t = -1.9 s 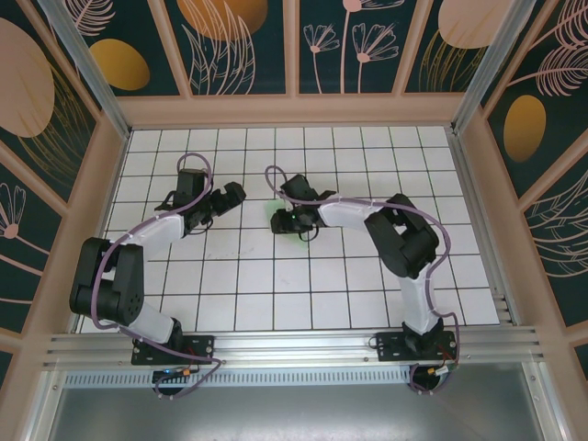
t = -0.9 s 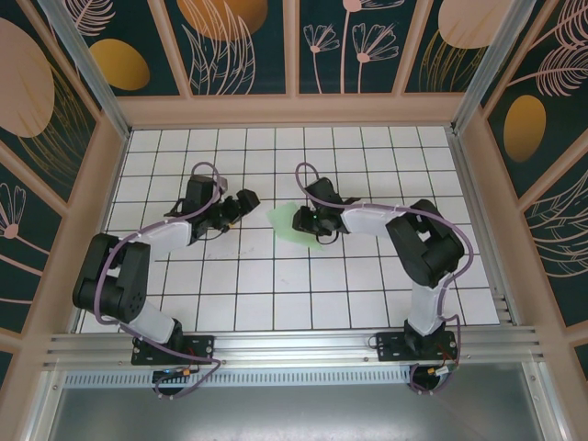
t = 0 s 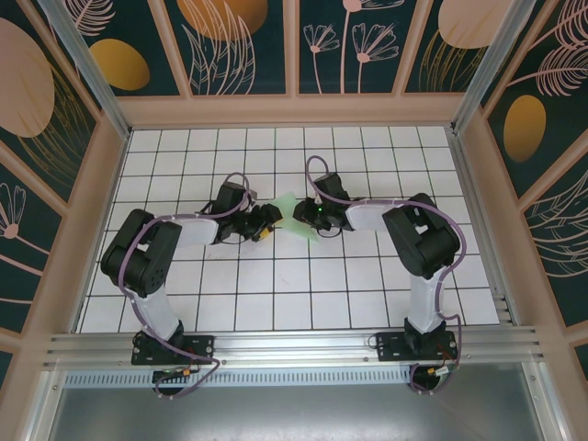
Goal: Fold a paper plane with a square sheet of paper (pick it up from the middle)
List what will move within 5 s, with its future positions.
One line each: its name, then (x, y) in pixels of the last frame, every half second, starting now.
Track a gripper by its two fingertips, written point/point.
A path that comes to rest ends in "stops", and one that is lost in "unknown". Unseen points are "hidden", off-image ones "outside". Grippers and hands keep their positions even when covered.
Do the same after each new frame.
light green paper sheet: (293, 217) (293, 217) (291, 216) (289, 214) (286, 211) (286, 209) (283, 209) (280, 210) (283, 211) stops
robot's left gripper: (272, 229)/(282, 219) (276, 229)/(285, 220) (282, 225)/(284, 222) (283, 223)/(284, 222) (284, 220)/(284, 219) (283, 222)/(283, 221) (282, 221)/(283, 220) (269, 212)/(278, 201) (256, 208)/(267, 196) (257, 212)/(267, 201) (260, 212)/(269, 203)
robot's right gripper: (297, 215)/(304, 219) (297, 215)/(304, 218) (295, 213)/(305, 218) (307, 211)/(328, 211) (296, 231)/(314, 218) (293, 232)/(304, 220) (291, 227)/(296, 221) (292, 227)/(293, 226) (292, 222)/(292, 222) (284, 221)/(284, 221) (285, 223)/(285, 223)

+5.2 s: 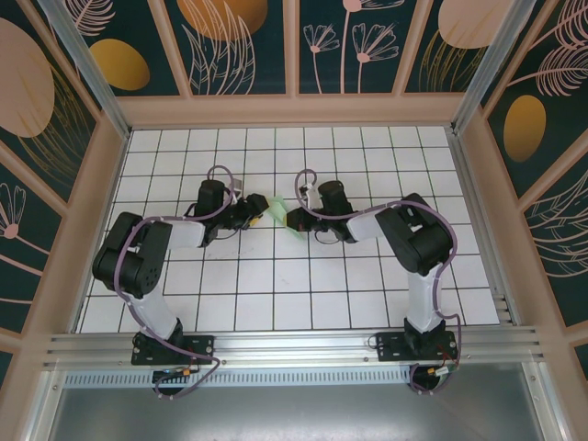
robot's left gripper: (262, 214)/(270, 205) (268, 214)/(274, 208) (272, 216)/(277, 211) (275, 218)/(279, 214) stops
robot's right gripper: (285, 220)/(285, 220) (285, 220)/(285, 220) (285, 224)/(285, 224) (285, 225)/(285, 225) (285, 226)/(285, 226) (285, 226)/(285, 226) (285, 225)/(285, 225) (285, 225)/(288, 225) (290, 226)/(294, 226) (289, 230)/(295, 229) (293, 230)/(293, 229)

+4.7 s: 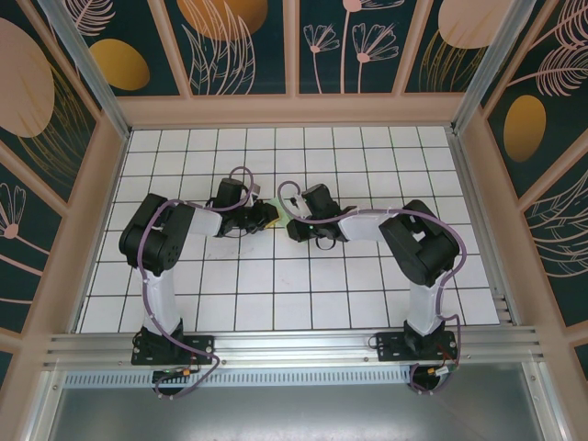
robot's right gripper: (291, 230)/(295, 229) (296, 230)/(296, 230) (295, 232)/(295, 232) (295, 234)/(295, 234) (295, 234)/(295, 234) (295, 234)/(295, 234) (294, 234)/(295, 234) (297, 238)/(298, 238) (298, 240)/(299, 241) (300, 243)/(301, 244) (300, 245)/(302, 245)

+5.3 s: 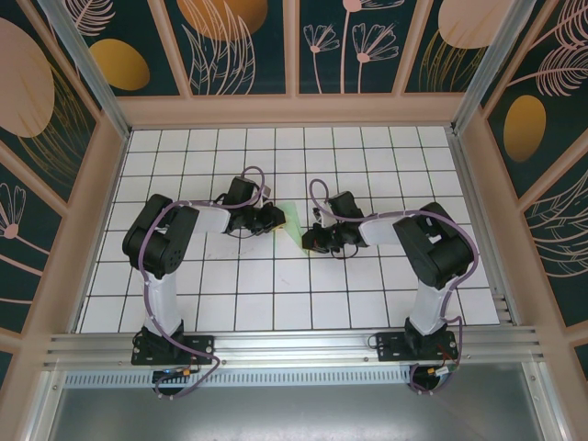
robot's right gripper: (301, 246)/(303, 247) (302, 247)/(302, 247) (303, 246)/(304, 246) (303, 246)/(304, 246) (303, 246)/(304, 246) (303, 246)/(304, 246) (302, 245)/(304, 246) (304, 247)/(305, 248) (301, 233)/(304, 234) (296, 244)/(297, 245) (298, 247)/(299, 247)

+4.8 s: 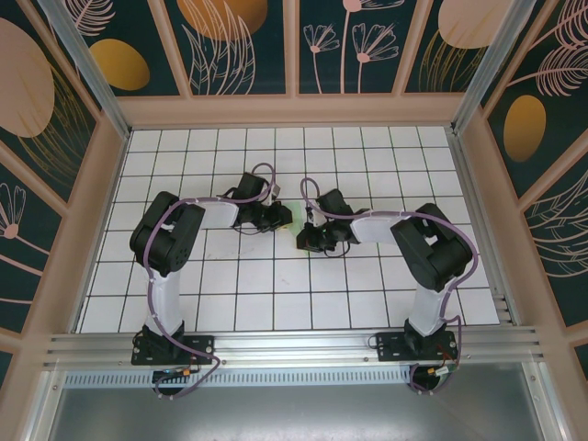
robot's left gripper: (289, 223)/(292, 221) (289, 222)/(293, 221) (287, 210)/(293, 209) (289, 220)/(294, 219) stops
robot's right gripper: (298, 246)/(299, 246) (298, 247)/(299, 247) (301, 247)/(301, 247) (302, 247)/(302, 247) (301, 247)/(302, 247) (301, 246)/(302, 247) (301, 244)/(302, 245) (296, 223)/(298, 223) (302, 230)/(303, 231) (295, 234)/(296, 234) (290, 235)/(292, 235)

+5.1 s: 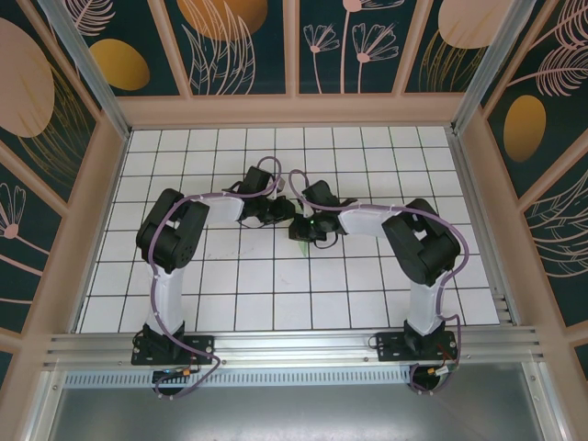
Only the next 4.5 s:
light green paper sheet: (300, 223) (300, 223) (300, 222) (301, 222) (301, 222) (301, 222) (300, 221) (290, 220) stops
robot's left gripper: (290, 216)/(294, 215) (290, 216)/(294, 215) (290, 209)/(294, 208) (294, 217)/(297, 216) (297, 221)/(300, 221) (290, 206)/(293, 206) (277, 190)/(281, 189) (261, 184)/(265, 183) (282, 213)/(285, 212) (280, 216)/(283, 214)

